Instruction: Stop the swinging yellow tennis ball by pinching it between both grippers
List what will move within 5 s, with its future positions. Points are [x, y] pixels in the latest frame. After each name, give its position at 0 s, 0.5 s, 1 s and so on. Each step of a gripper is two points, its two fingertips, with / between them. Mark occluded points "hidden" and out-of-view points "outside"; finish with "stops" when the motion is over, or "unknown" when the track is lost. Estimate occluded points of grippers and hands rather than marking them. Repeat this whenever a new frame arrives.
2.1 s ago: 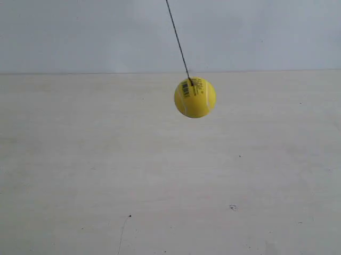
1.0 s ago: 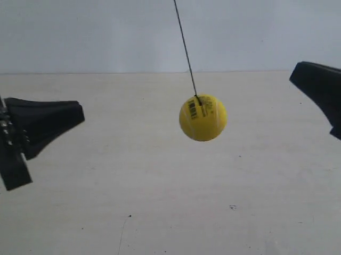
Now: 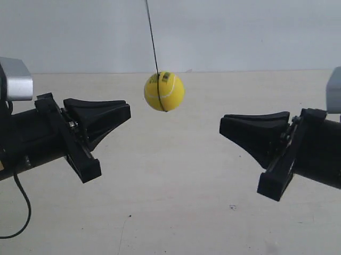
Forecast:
yellow tennis ball: [164, 91] [159, 109] [153, 126] [148, 143] [157, 123] [148, 114] [128, 111] [147, 112] [151, 136] [140, 150] [154, 138]
robot's left gripper: [127, 108]/[129, 109] [128, 114]/[130, 116] [136, 121]/[138, 123] [137, 129]/[138, 131] [141, 132]/[142, 134] [141, 132]/[142, 134] [137, 138]/[139, 141] stops
robot's right gripper: [221, 124]/[221, 124] [206, 106]/[206, 106] [192, 130]/[192, 130] [182, 140]/[182, 140] [182, 143]/[182, 143] [183, 143]/[183, 143] [184, 143]/[184, 143] [184, 143]/[184, 143] [186, 140]/[186, 140] [181, 147]/[181, 147] [165, 163]/[165, 163]

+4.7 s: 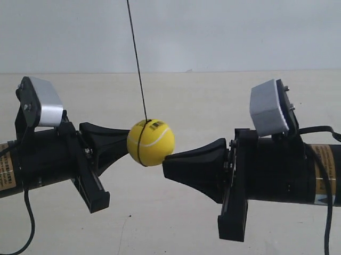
yellow tennis ball: [150, 143] [157, 135] [160, 133] [159, 138] [159, 139] [161, 139] [162, 134] stops
robot's right gripper: [165, 166]/[165, 166] [166, 160]/[166, 160] [166, 159]/[166, 159] [166, 159]/[166, 159] [166, 159]/[166, 159] [166, 159]/[166, 159] [179, 154]/[179, 154] [183, 133]/[183, 133] [183, 133]/[183, 133] [183, 134]/[183, 134] [186, 137]/[186, 137]

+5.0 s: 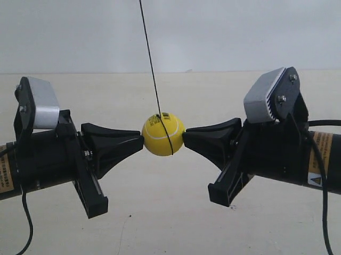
yellow tennis ball: [164, 134] [144, 147] [142, 140] [149, 138] [155, 139] [136, 164] [141, 167] [146, 168] [149, 169] [148, 167] [143, 164]
robot's left gripper: [141, 138]/[142, 140] [117, 120]/[119, 123] [78, 124]/[80, 126] [118, 137]/[120, 139] [124, 135]/[126, 138] [125, 137]/[127, 139] [126, 139]/[128, 141] [129, 150]/[130, 152] stops
robot's right gripper: [186, 137]/[186, 137] [215, 115]/[215, 115] [207, 124]/[207, 124] [189, 141]/[189, 141] [186, 141]/[186, 141] [178, 147]/[178, 147] [174, 150]/[174, 150] [172, 157]/[172, 157] stops

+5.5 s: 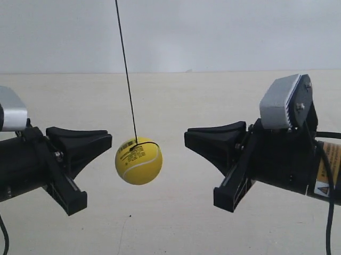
yellow tennis ball: [139, 161] [145, 170] [143, 173] [136, 182] [141, 187] [146, 193] [150, 199] [128, 192] [145, 203] [145, 201] [145, 200]
robot's left gripper: [108, 137]/[110, 139] [64, 122]/[66, 124] [79, 143]/[81, 145] [48, 123]/[50, 125] outside outside outside outside outside outside outside
robot's right gripper: [186, 137]/[186, 137] [202, 128]/[202, 128] [193, 143]/[193, 143] [251, 87]/[251, 87] outside outside stops

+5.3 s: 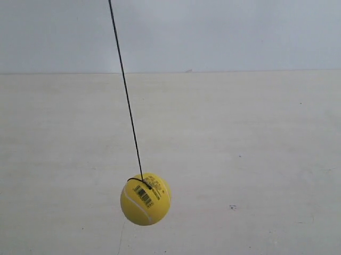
yellow tennis ball: [145, 199] [129, 208] [145, 203] [143, 210] [140, 216] [133, 212] [130, 211] [138, 215] [130, 208] [132, 207] [134, 205]

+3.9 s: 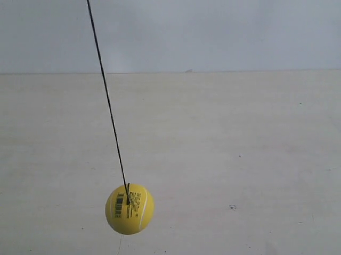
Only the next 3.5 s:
yellow tennis ball: [129, 209] [132, 207] [134, 205] [129, 220] [132, 212] [132, 211] [132, 212] [130, 218]

